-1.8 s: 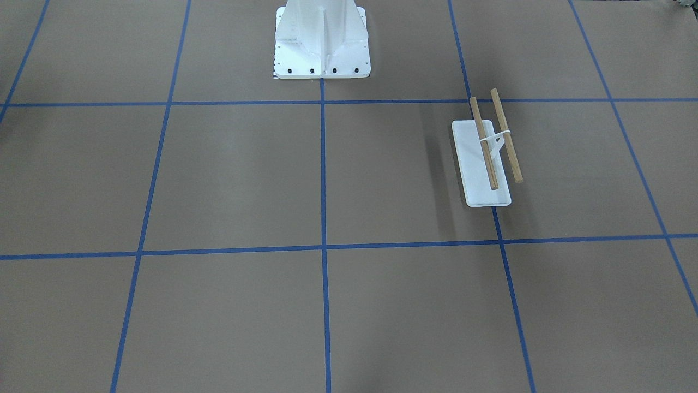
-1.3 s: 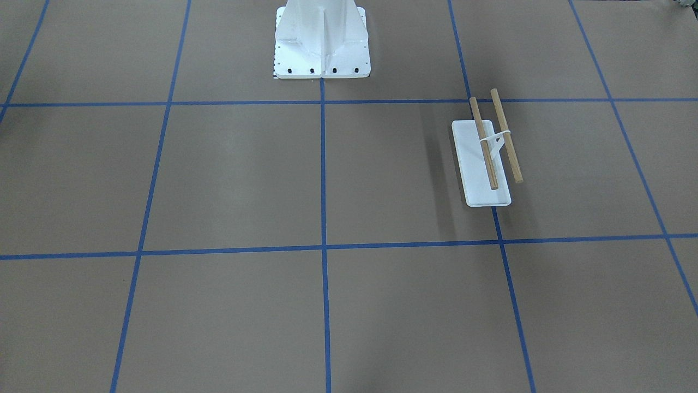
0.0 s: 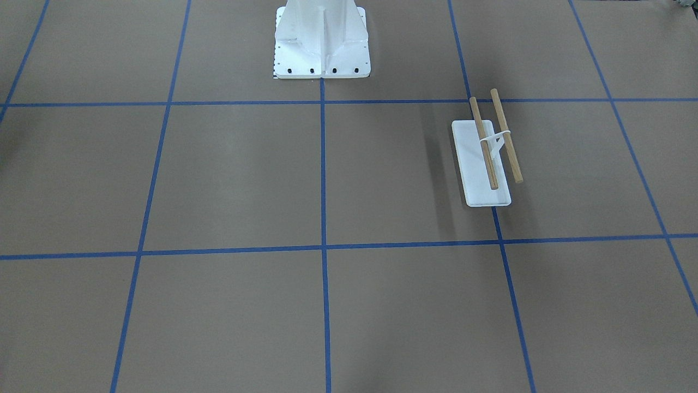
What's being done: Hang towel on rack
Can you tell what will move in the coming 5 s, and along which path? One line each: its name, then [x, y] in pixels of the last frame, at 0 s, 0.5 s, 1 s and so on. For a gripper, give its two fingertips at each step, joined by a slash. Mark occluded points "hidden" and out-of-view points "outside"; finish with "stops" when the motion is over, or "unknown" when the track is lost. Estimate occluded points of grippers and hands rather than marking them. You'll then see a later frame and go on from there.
gray towel: hidden hidden hidden [199, 226] [253, 204] [313, 180] [355, 163] [356, 160] [354, 160] [366, 162] [379, 165]
robot's left gripper: outside outside outside [666, 156]/[629, 131] [552, 162]/[518, 136] [461, 151]/[427, 124] [412, 147]/[379, 119] [398, 144]/[374, 123] [387, 138]/[379, 132] stops
robot's right gripper: outside outside [30, 227]/[28, 228] [161, 198]/[159, 200] [260, 167]/[259, 168] [324, 138]/[323, 140] [347, 124]/[346, 126] [354, 119]/[353, 120] [354, 120]/[352, 121] [351, 123]/[349, 124] [351, 121]/[340, 130]

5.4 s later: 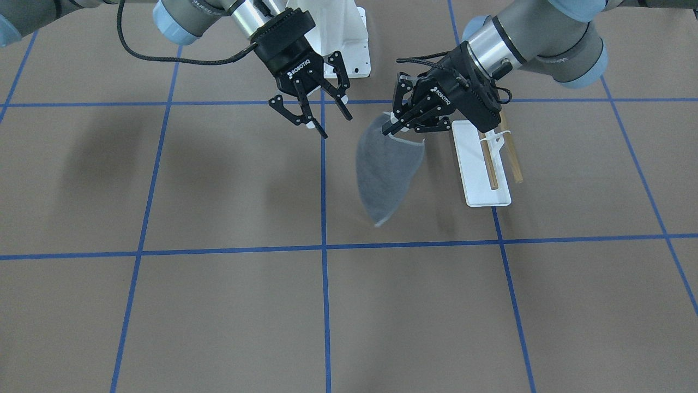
gray towel: [388, 167] [417, 172] [447, 176] [476, 181] [490, 175] [502, 168] [508, 164] [505, 166] stops
robot's left gripper: [385, 132]/[384, 132] [395, 130]/[395, 130] [439, 127]/[438, 127] [497, 129]/[497, 129] [546, 131]/[546, 130] [569, 134]/[569, 134] [580, 146]/[570, 138] [625, 157]/[593, 137] outside/[663, 152] outside outside
robot's right gripper: [327, 133]/[292, 157] [222, 188]/[170, 202] [99, 227]/[37, 245] [3, 247]/outside outside outside outside outside outside stops

